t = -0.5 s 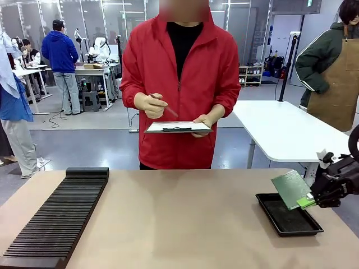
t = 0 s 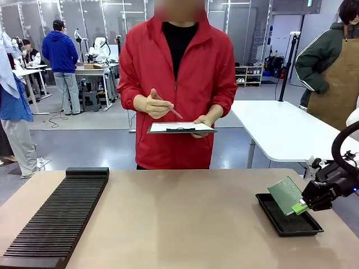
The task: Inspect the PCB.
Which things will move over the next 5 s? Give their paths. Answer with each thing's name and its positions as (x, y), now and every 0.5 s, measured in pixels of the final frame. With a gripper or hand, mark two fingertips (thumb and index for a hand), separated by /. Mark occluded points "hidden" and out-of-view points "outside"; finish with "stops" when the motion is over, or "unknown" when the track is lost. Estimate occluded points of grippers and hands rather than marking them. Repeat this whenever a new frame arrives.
green printed circuit board: (287, 196) (286, 201) (285, 206) (284, 211) (287, 213) (287, 213) (287, 217) stops
hand on the left: (154, 89)/(173, 106) (160, 85)/(176, 103) (166, 82)/(178, 100) (172, 78)/(181, 96) (175, 82)/(181, 100) (177, 94)/(172, 103) (171, 100)/(170, 107) (177, 103)/(175, 109) (176, 107)/(175, 112) (150, 110)/(151, 115) (144, 112)/(146, 115)
hand on the right: (194, 122)/(191, 134) (195, 120)/(190, 130) (195, 118)/(189, 126) (196, 116)/(188, 122) (198, 116)/(191, 121) (196, 116)/(190, 122) (196, 118)/(192, 125) (200, 120)/(197, 129) (203, 121)/(201, 133) (201, 122)/(199, 133) (188, 122)/(187, 134)
robot's right gripper: (294, 211)/(294, 210) (288, 218)/(288, 218) (288, 222)/(282, 215) (295, 222)/(284, 212) (305, 217)/(288, 204) (306, 210)/(288, 198) (308, 206)/(289, 194) (309, 207)/(290, 195) (308, 207)/(290, 195) (309, 207)/(290, 195) (319, 191)/(302, 176)

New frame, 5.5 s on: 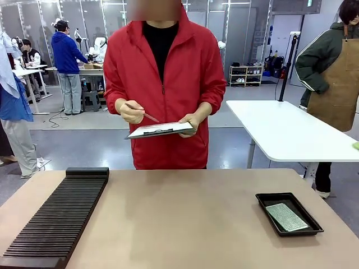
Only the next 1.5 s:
hand on the left: (142, 109)/(144, 113) (153, 105)/(147, 114) (170, 108)/(161, 113) (175, 113)/(167, 115)
hand on the right: (179, 122)/(178, 133) (185, 117)/(182, 124) (190, 112)/(185, 119) (197, 114)/(189, 121)

